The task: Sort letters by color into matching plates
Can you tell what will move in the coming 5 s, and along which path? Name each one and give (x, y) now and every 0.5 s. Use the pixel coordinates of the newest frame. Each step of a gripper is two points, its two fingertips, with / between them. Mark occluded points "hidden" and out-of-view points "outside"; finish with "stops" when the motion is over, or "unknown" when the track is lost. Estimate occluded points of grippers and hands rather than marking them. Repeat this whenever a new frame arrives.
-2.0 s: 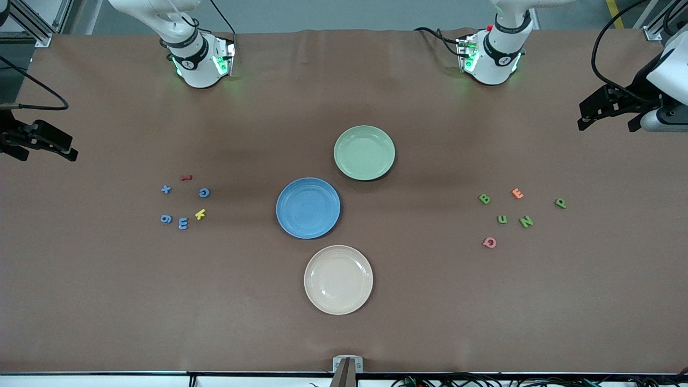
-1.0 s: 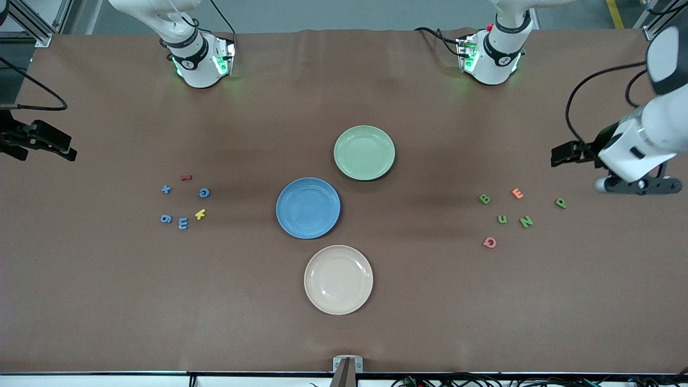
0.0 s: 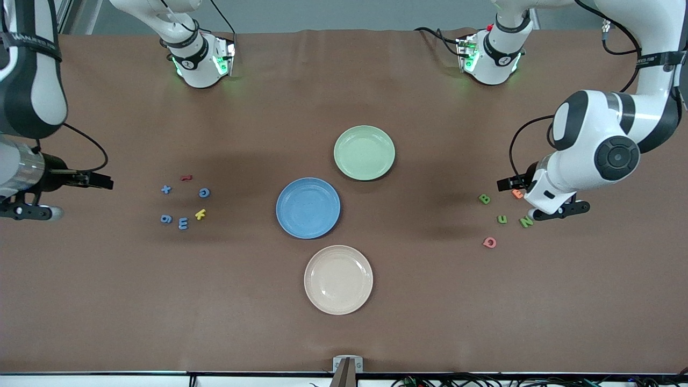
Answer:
robot's left gripper: (503, 187)/(535, 181) (494, 195)/(521, 183) (488, 199)/(508, 186) (482, 204)/(497, 190) (479, 205)/(491, 193) (481, 204)/(486, 199) (476, 205)/(482, 200) (439, 190)/(446, 185) (397, 165)/(404, 161) (367, 149)/(374, 145) (356, 157)/(371, 147)
robot's right gripper: (74, 182)/(110, 185) (98, 187)/(130, 190) (119, 191)/(147, 193) (132, 189)/(159, 190) (142, 193)/(168, 195) (146, 193)/(171, 195) (149, 191)/(174, 192) (153, 191)/(172, 192) (159, 191)/(170, 192) stops

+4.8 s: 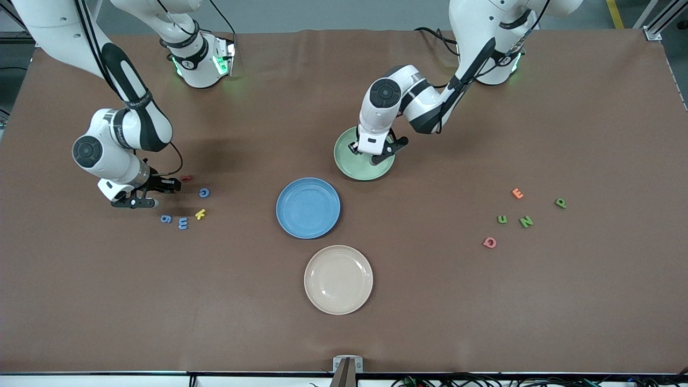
robot's left gripper: (359, 152)/(369, 145) (371, 178)/(393, 164) (419, 212)/(446, 199) (475, 231)/(503, 222) (488, 238)/(515, 229) (498, 235)/(518, 231) (492, 226)/(509, 225) (497, 223)/(513, 223) (496, 221)/(511, 220) stops
robot's right gripper: (164, 190)/(173, 190) (162, 193)/(173, 193) (209, 193)/(220, 195) (260, 195)/(270, 197) (294, 199)/(303, 202) (303, 203)/(312, 206) (303, 197)/(320, 201) (269, 193)/(291, 198) (217, 201)/(241, 202) (182, 204)/(205, 202) (181, 201)/(204, 199)

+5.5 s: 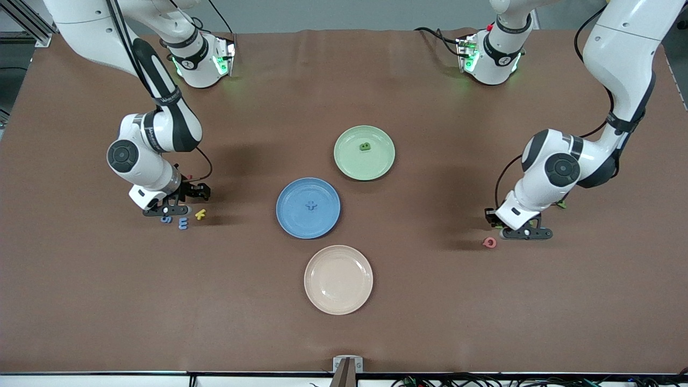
robot's left gripper: (493, 225)/(501, 225) (455, 209)/(464, 209) (407, 183)/(415, 182) (371, 154)/(379, 153) (362, 145)/(372, 142) (359, 153)/(385, 144) (396, 191)/(423, 181) (460, 218)/(488, 210) (510, 227)/(538, 219) (523, 228)/(548, 218) (522, 227)/(544, 217)
robot's right gripper: (184, 199)/(206, 198) (187, 197)/(208, 195) (193, 195)/(213, 194) (196, 195)/(212, 194) (200, 195)/(210, 195) (201, 191)/(211, 190) (222, 189)/(233, 190) (269, 187)/(279, 188) (285, 197)/(295, 198) (288, 200)/(298, 201) (291, 200)/(301, 201)

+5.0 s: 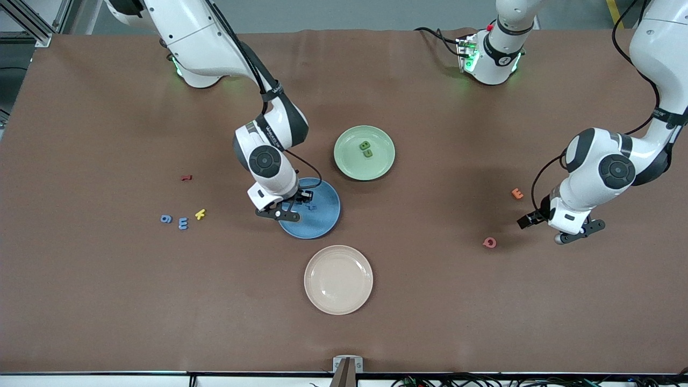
robot's left gripper: (522, 227)/(545, 217) (524, 226)/(544, 217) (525, 226)/(543, 218) (521, 226)/(537, 218) (525, 227)/(533, 223) (526, 229)/(535, 225) (504, 224)/(513, 221) (459, 205)/(468, 202) (406, 176)/(415, 172) (377, 155)/(386, 152) (368, 157)/(383, 150)
robot's right gripper: (291, 200)/(301, 201) (289, 196)/(309, 199) (254, 206)/(282, 208) (192, 227)/(221, 225) (162, 227)/(177, 225) (169, 224)/(181, 222) (172, 225)/(184, 224) (174, 226)/(187, 224) stops

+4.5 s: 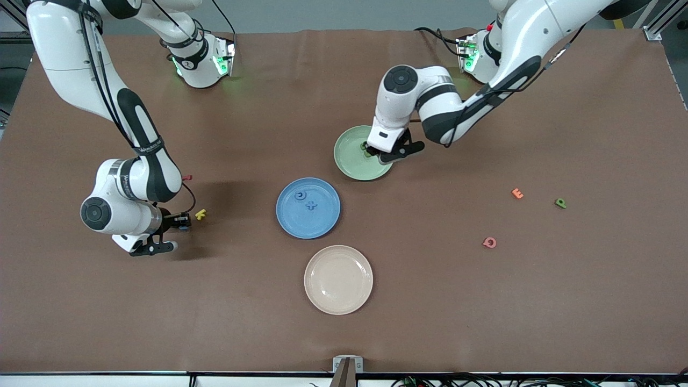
blue letter E: (183, 224) (183, 222) (184, 220) hidden hidden hidden hidden hidden (314, 220) stops
robot's left gripper: (378, 156)/(387, 153) (368, 156)/(382, 150) (376, 177)/(401, 165) (429, 208)/(456, 197) (490, 222)/(518, 212) (530, 224)/(553, 208) (551, 225)/(565, 204) (558, 219)/(570, 197) (558, 214)/(569, 194) stops
robot's right gripper: (177, 225)/(188, 223) (179, 225)/(186, 223) (179, 222)/(187, 221) (202, 216)/(210, 216) (265, 196)/(273, 198) (305, 196)/(312, 199) (315, 210)/(322, 213) (315, 212)/(324, 215) (306, 208)/(326, 215) (252, 205)/(276, 209) (186, 209)/(211, 209)

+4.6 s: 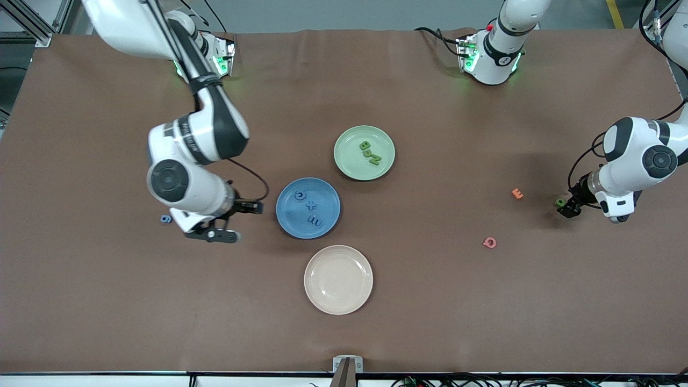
green letter p: (560, 203) hidden hidden hidden hidden hidden hidden hidden hidden hidden (367, 167)
robot's left gripper: (561, 211)/(571, 193) (559, 210)/(567, 194) (558, 207)/(562, 201) (561, 213)/(566, 207) (530, 220)/(536, 215) (465, 208)/(472, 204) (412, 185)/(419, 181) (385, 167)/(392, 163) (370, 160)/(377, 156) (364, 164)/(376, 155) (374, 187)/(396, 171)
robot's right gripper: (234, 207)/(259, 210) (174, 213)/(199, 212) (152, 218)/(175, 215) (147, 221)/(169, 219) (153, 221)/(173, 219) (158, 220)/(174, 218) (160, 220)/(172, 219) (161, 223)/(171, 222) (171, 223)/(183, 222) (249, 211)/(261, 213) (292, 209)/(303, 211)

